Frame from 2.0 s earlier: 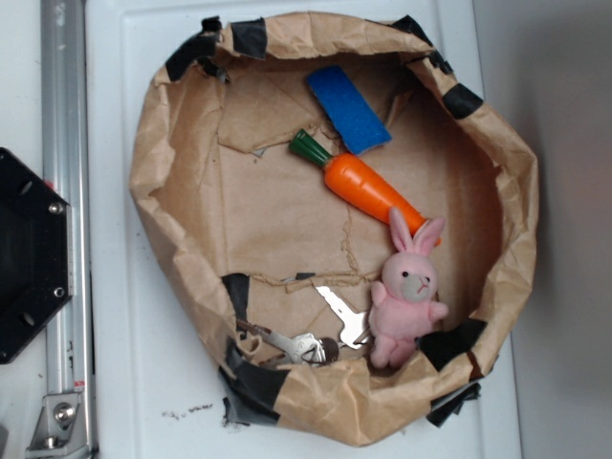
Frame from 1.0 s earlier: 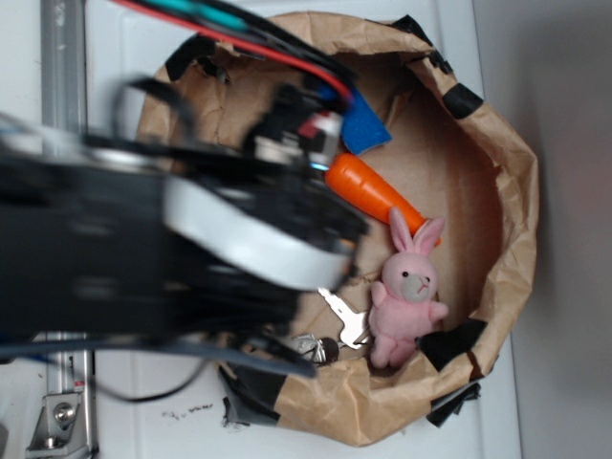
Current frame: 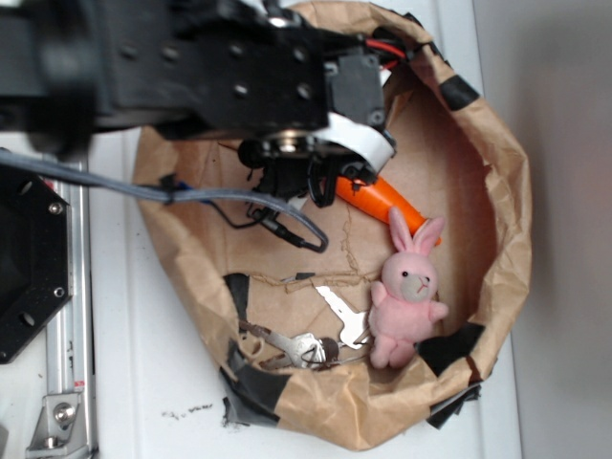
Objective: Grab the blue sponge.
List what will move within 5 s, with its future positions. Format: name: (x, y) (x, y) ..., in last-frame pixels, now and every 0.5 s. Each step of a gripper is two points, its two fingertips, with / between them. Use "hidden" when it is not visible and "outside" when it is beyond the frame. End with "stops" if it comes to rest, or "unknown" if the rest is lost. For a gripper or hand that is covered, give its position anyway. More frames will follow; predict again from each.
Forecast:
blue sponge: hidden hidden hidden hidden (354, 114) (352, 114) (345, 117) (342, 114) (342, 113) hidden (293, 194)
orange toy carrot: (367, 188) (367, 190) (367, 192) (366, 194) (356, 200) (356, 200) (359, 201) (367, 199) (370, 198) (367, 218) (337, 323)
pink plush bunny: (406, 295) (406, 295) (403, 299) (398, 303) (400, 301) (400, 301) (402, 303) (398, 307) (396, 305) (382, 309) (311, 335)
black robot gripper: (304, 177)/(363, 96) (305, 170)/(366, 100) (312, 171)/(370, 107) (317, 170)/(370, 109) (285, 182)/(354, 105) (281, 183)/(353, 104) (309, 167)/(371, 98) (322, 159)/(383, 92) (327, 158)/(378, 102) (329, 175)/(363, 138) (301, 263)/(349, 206)

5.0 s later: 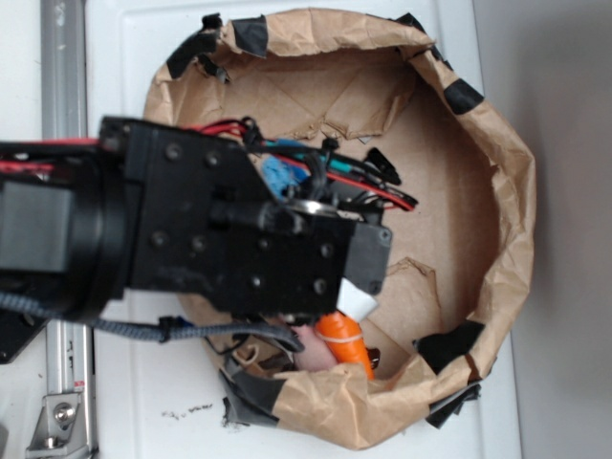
blue sponge: (293, 194) (332, 128) (361, 96) hidden (363, 96) (361, 100) (361, 124) (361, 149) (361, 174) (351, 198) (341, 222)
orange toy carrot: (337, 323) (373, 295) (382, 230) (382, 230) (382, 230) (382, 231) (382, 235) (382, 238) (382, 242) (384, 239) (386, 236)
pink plush bunny: (311, 335) (348, 336) (394, 327) stops
black robot gripper: (301, 263)/(349, 206) (317, 263)/(365, 174) (320, 239)/(378, 139) (302, 197)/(360, 104) (282, 153)/(354, 72) (293, 137)/(362, 71) (299, 154)/(362, 94) (305, 170)/(363, 116) (311, 186)/(363, 139) (299, 213)/(336, 165) (287, 240)/(308, 190)

